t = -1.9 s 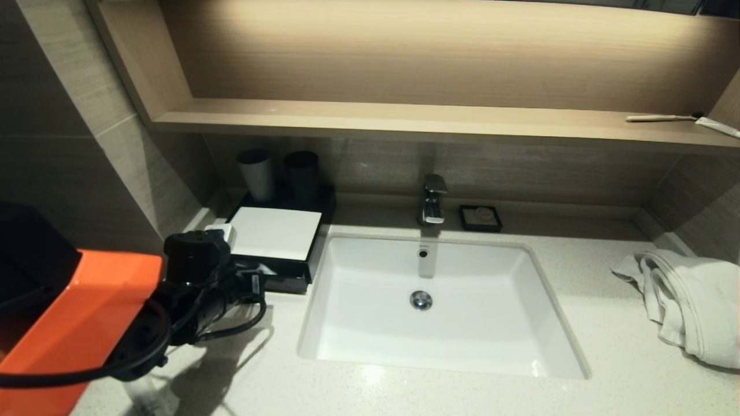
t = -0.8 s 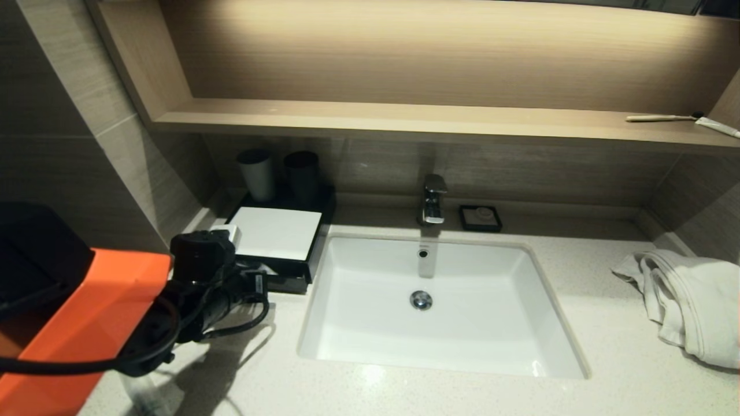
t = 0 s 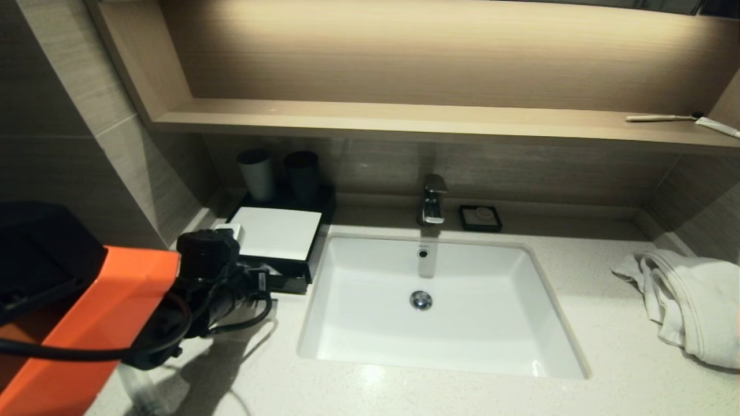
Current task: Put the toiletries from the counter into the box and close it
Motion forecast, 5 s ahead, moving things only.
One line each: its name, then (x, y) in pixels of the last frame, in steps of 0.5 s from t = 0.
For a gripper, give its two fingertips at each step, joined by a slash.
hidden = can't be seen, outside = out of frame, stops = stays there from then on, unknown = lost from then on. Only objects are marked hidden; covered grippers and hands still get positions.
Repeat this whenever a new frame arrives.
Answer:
black box drawer: (259, 260) (259, 260) (257, 266) (253, 274) (249, 282) (244, 292) (241, 296) stops
robot's left gripper: (254, 275)/(255, 275) (254, 277)/(255, 277) (252, 283)/(253, 283) (245, 291)/(247, 291) (238, 302)/(240, 302) (231, 313)/(232, 313) (224, 318)/(225, 318) (218, 318)/(220, 318) (203, 313)/(205, 313) (109, 323)/(112, 322) (102, 299)/(104, 298)

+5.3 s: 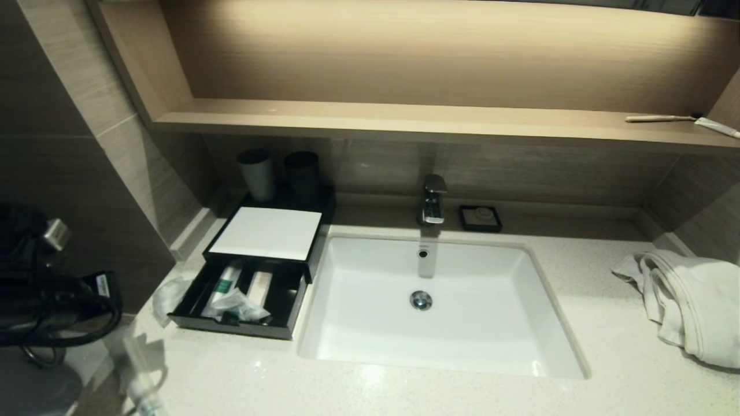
small white plastic packet: (173, 294) (173, 294) (173, 294) (173, 294) (173, 294) (173, 294) (174, 293) (175, 286) (175, 269) (198, 262) (240, 272)
robot's left gripper: (110, 305)/(112, 304) (118, 303)/(137, 297) (121, 310)/(166, 293) (125, 314)/(178, 295) (128, 314)/(184, 293) (134, 313)/(184, 295) (161, 307)/(162, 306) (157, 303)/(158, 302) (146, 275)/(148, 275) (189, 270)/(190, 269) (235, 278)/(236, 278)

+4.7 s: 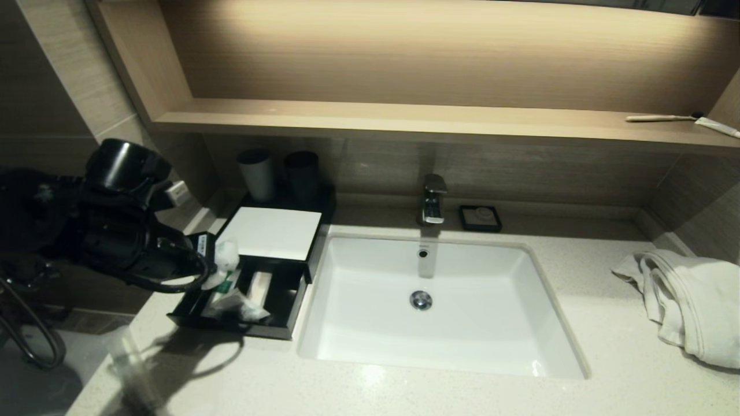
small white plastic packet: (221, 263) (257, 279) (267, 280) (276, 281) (284, 282) stops
robot's left gripper: (209, 272)/(210, 271) (246, 285)/(248, 285) (255, 293)/(256, 293) (265, 291)/(266, 291) (272, 291)/(273, 291) (275, 289)/(276, 289) (274, 289)/(276, 289) (261, 286)/(289, 287) (240, 274)/(284, 275) (196, 268)/(241, 266) (134, 293)/(136, 292)

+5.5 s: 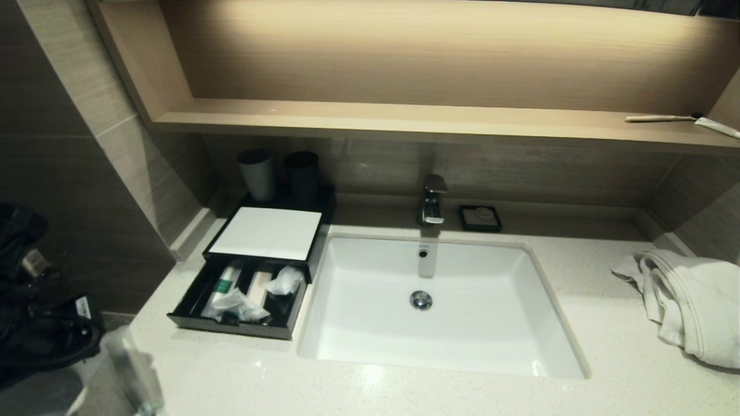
robot's left gripper: (89, 354)/(92, 352) (77, 412)/(79, 410) outside outside outside outside outside/(141, 407) outside/(151, 399) outside/(158, 394) stops

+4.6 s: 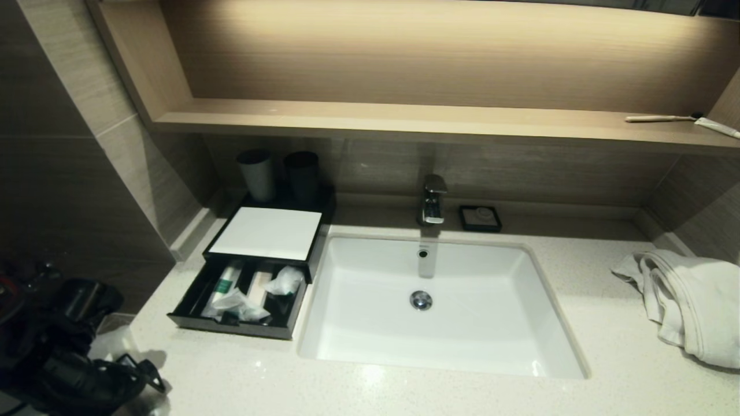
long wrapped toothbrush packet: (138, 377) (135, 376) (129, 372) (118, 374) (113, 364) (116, 321) (135, 302) (156, 311) (163, 319) (169, 323) (178, 318)
robot's left gripper: outside/(160, 394) outside/(161, 396) outside outside (124, 402)/(125, 400) (120, 355)/(122, 354) (124, 348)/(126, 348) (126, 369)/(128, 369) (120, 377)/(122, 377) (132, 366)/(133, 366) (147, 350)/(148, 350)

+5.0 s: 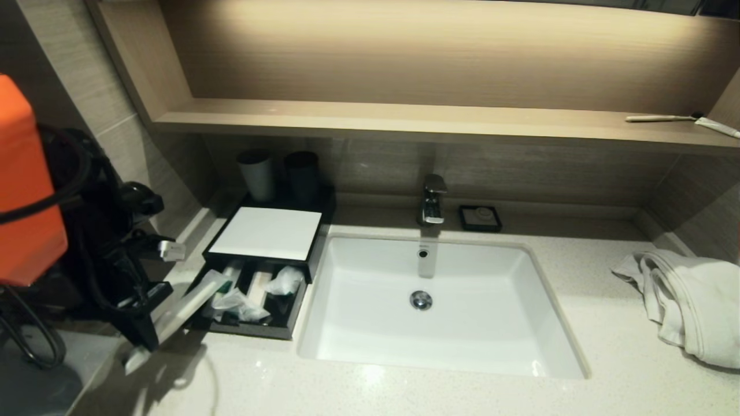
long wrapped toothbrush packet: (178, 318) (190, 302) (202, 296) (213, 292) stops
robot's left gripper: (147, 350)/(148, 350) (168, 326)/(169, 326) (181, 317)/(182, 317) (197, 310)/(198, 310) (206, 305)/(207, 305) (213, 298)/(214, 298) (215, 293)/(217, 292) (197, 288)/(228, 284) (177, 271)/(227, 265) (181, 310)/(183, 309) (186, 324)/(188, 324)

